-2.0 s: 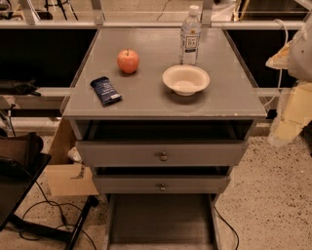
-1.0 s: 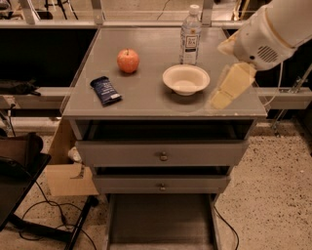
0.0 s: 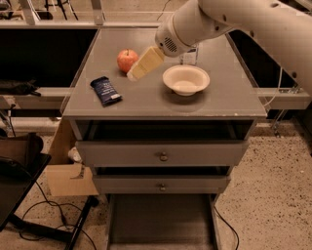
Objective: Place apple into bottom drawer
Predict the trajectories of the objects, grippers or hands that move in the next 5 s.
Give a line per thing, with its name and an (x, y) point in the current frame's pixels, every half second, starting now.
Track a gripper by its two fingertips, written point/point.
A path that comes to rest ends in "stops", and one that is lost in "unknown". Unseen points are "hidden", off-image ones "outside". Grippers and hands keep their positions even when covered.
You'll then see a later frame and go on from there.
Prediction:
red apple: (128, 62) (128, 62) (128, 62) (128, 62) (128, 62) (128, 61) (128, 61) (128, 61) (130, 54) (143, 38) (162, 26)
robot gripper: (131, 77)/(156, 36) (131, 72)/(154, 35) (131, 67)/(152, 34) (128, 64)/(148, 34) (120, 65)/(141, 37) (116, 66)/(133, 42) (117, 65)/(125, 53) (117, 65)/(125, 53) (119, 59)/(127, 46) (131, 45)/(140, 30) (148, 35)/(158, 18)

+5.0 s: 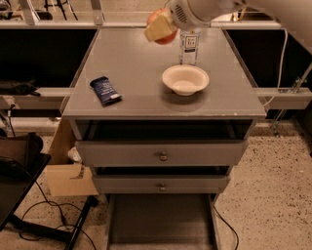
red apple: (162, 26) (173, 27) (193, 51) (202, 94) (176, 148) (161, 156) (160, 162) (168, 172) (184, 190) (193, 204) (192, 209)
robot gripper: (148, 35)/(158, 18) (153, 37)/(167, 16) (170, 62)/(189, 39) (180, 105)/(202, 82) (160, 156)/(175, 140) (146, 164)/(159, 148) (146, 169)/(158, 154) (154, 179)/(166, 164) (172, 198)/(183, 181) (183, 213)/(194, 194) (183, 217)/(193, 199)

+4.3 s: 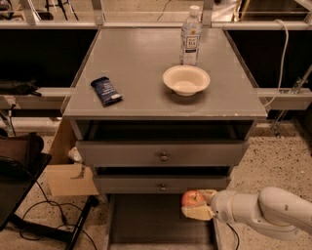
red apple: (194, 202) (193, 207) (192, 212) (186, 217) (175, 222) (169, 222) (165, 224) (164, 225) (163, 226) stops
robot gripper: (183, 211)/(194, 192) (183, 216)/(193, 198) (182, 220)/(192, 203) (177, 224)/(187, 208) (168, 228)/(176, 214) (162, 229)/(170, 215) (158, 230)/(166, 216) (157, 232)/(165, 218) (156, 232)/(164, 218) (156, 232)/(164, 218) (155, 240)/(171, 213)

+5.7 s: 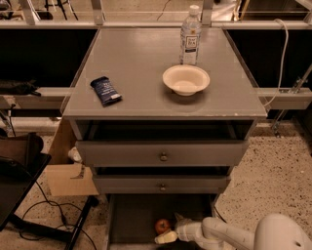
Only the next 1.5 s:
robot gripper: (156, 240)/(175, 214) (164, 244)/(180, 218) (171, 248)/(185, 222) (175, 248)/(188, 225)

